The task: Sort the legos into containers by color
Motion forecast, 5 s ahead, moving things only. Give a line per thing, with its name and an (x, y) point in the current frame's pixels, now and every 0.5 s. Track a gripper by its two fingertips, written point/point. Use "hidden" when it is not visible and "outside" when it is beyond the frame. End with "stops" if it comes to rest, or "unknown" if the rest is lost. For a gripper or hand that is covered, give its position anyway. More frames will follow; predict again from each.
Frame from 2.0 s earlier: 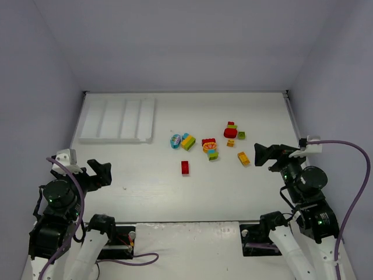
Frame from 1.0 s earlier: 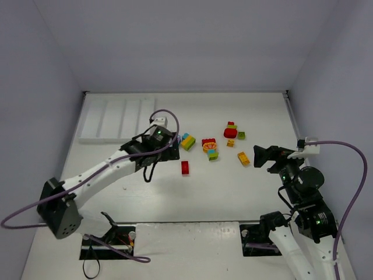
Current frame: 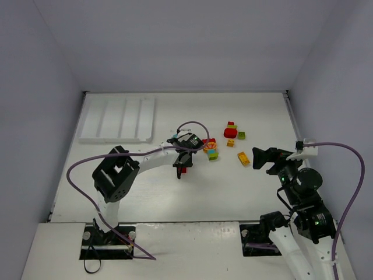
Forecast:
red rectangular brick: (183, 167) hidden (94, 120) (93, 120) (89, 124) (89, 123) (89, 123) (89, 123) (89, 123) hidden hidden
teal oval printed brick: (175, 141) (175, 141) (175, 141) (175, 141) (175, 141) (175, 141) (175, 141) (169, 136) (142, 119) (119, 123) (112, 124)
robot's left gripper: (182, 164)/(186, 164) (120, 121)/(124, 120) (91, 115)/(95, 115) (90, 115)/(95, 115) (88, 115)/(102, 114) (165, 113)/(180, 117) (173, 134)/(182, 138) (174, 137)/(179, 139) (121, 107)/(127, 107) (113, 118)/(119, 119) (112, 117)/(124, 117)
robot's right gripper: (254, 148)/(275, 149) (249, 151)/(270, 151) (242, 153)/(262, 151) (239, 155)/(258, 152) (238, 155)/(257, 152) (239, 155)/(258, 153) (241, 156)/(260, 153) stops

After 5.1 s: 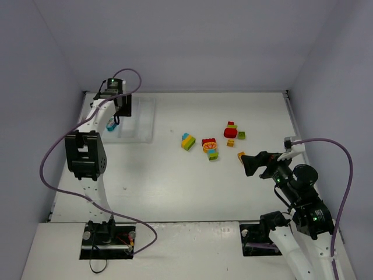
long yellow brick: (244, 158) (244, 158) (244, 158) (243, 158) (243, 159) hidden (203, 154) (201, 155) (190, 149) (173, 140) (135, 121)
robot's left gripper: (116, 115)/(128, 115) (161, 128)/(174, 133) (138, 129)/(155, 133) (132, 129)/(149, 133) (133, 129)/(151, 134) (149, 133)/(164, 139) (178, 134)/(192, 139) (192, 150)/(204, 154) (203, 158)/(205, 159) (180, 144)/(182, 145) (135, 121)/(137, 121)
robot's right gripper: (242, 156)/(261, 154) (242, 149)/(262, 152) (234, 151)/(250, 157) (233, 158)/(249, 161) (236, 159)/(247, 161) (216, 146)/(227, 144) (197, 161)/(205, 152) (194, 163)/(203, 152) (195, 163)/(203, 152) (194, 161)/(210, 147) (199, 157)/(218, 147)

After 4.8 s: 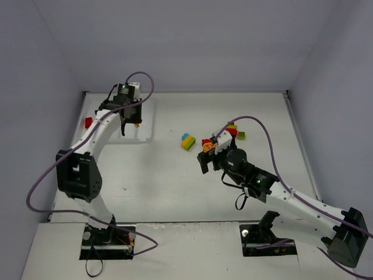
robot's left gripper: (138, 121)/(141, 121) (133, 122)/(137, 122) (125, 122)/(137, 122) (114, 108)/(134, 105) (121, 126)/(141, 124) (125, 126)/(143, 124) (145, 129)/(161, 129) (176, 143)/(191, 148) (189, 155)/(201, 159) (196, 161)/(204, 163) (202, 162)/(205, 163)
robot's right gripper: (197, 157)/(216, 146) (201, 160)/(221, 150) (205, 160)/(224, 152) (227, 142)/(241, 143) (224, 143)/(234, 145) (227, 141)/(232, 142) (215, 140)/(220, 139) (195, 162)/(199, 157) (192, 163)/(195, 158) (193, 163)/(196, 157) (192, 166)/(198, 155)

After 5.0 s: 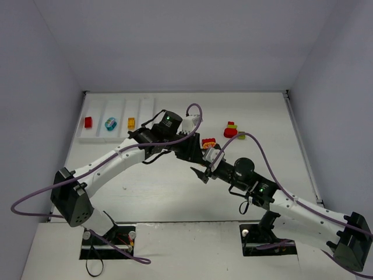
small yellow brick: (201, 162) (167, 131) (132, 121) hidden (129, 116) (128, 116) hidden hidden hidden (128, 116) (128, 116)
small green brick: (241, 135) (241, 135) (241, 135) (241, 135) (241, 135) hidden hidden hidden (221, 127) (208, 142) (206, 146)
robot's left gripper: (202, 162)/(205, 163) (165, 130)/(169, 130) (131, 120)/(134, 120) (127, 108)/(131, 108) (124, 111)/(136, 110) (125, 96)/(144, 94) (130, 122)/(148, 122) (131, 121)/(149, 122) (155, 127)/(171, 130) (188, 136)/(200, 141) (199, 144)/(208, 145)
robot's right gripper: (190, 168)/(199, 152) (192, 163)/(208, 146) (204, 148)/(223, 140) (202, 152)/(221, 145) (206, 146)/(226, 141) (238, 134)/(251, 137) (238, 137)/(248, 138) (238, 136)/(242, 136) (224, 128)/(229, 126) (202, 147)/(206, 143) (202, 149)/(206, 145)

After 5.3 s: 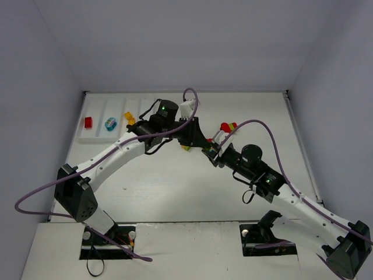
small green brick: (207, 147) (186, 134) (151, 116) (145, 122) (146, 122) hidden hidden hidden (146, 122) (146, 122) hidden
small teal brick: hidden hidden (185, 136) (185, 136) (185, 136) (185, 136) hidden hidden (184, 149) (183, 150) (182, 152)
yellow and green brick stack: (188, 143) (188, 143) (188, 143) (188, 143) (188, 143) hidden (188, 143) (187, 144) (187, 155) (187, 157) (187, 158)
robot's left gripper: (207, 145)/(209, 145) (189, 134)/(191, 134) (147, 111)/(149, 111) (139, 119)/(149, 119) (135, 108)/(150, 108) (133, 125)/(149, 125) (134, 126)/(150, 126) (136, 127)/(152, 127) (150, 131)/(164, 131) (172, 142)/(183, 143) (179, 150)/(187, 150)
robot's right gripper: (202, 150)/(206, 145) (197, 156)/(210, 141) (203, 153)/(219, 145) (205, 155)/(221, 150) (197, 153)/(212, 144) (186, 154)/(197, 140) (183, 150)/(194, 137) (184, 149)/(189, 141) (186, 162)/(191, 152) (183, 165)/(188, 153) (183, 166)/(189, 153)

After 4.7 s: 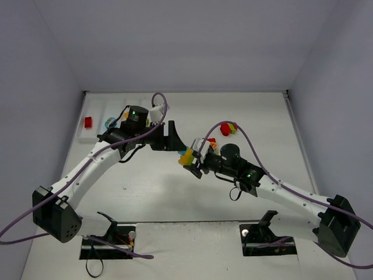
small teal brick: (182, 151) (174, 147) (148, 133) (122, 120) (107, 111) (110, 114) (111, 115) hidden (111, 115) stops
yellow and green brick stack: (187, 158) (187, 158) (187, 160) (188, 161) (188, 163) (188, 166) (188, 164) (186, 153) (187, 148) stops
robot's left gripper: (175, 148)/(186, 148) (183, 150)/(186, 150) (173, 145)/(176, 144) (122, 116)/(125, 114) (105, 112)/(108, 111) (107, 108)/(114, 106) (110, 104)/(123, 99) (167, 127)/(178, 127) (177, 139)/(187, 140) (174, 134)/(184, 136) (179, 137)/(187, 140)
robot's right gripper: (184, 166)/(189, 153) (183, 166)/(189, 153) (183, 167)/(188, 154) (184, 170)/(189, 158) (185, 171)/(190, 159) (185, 174)/(191, 162) (185, 172)/(190, 160) (183, 160)/(189, 147) (184, 155)/(191, 142) (184, 155)/(191, 143) (182, 150)/(188, 138)

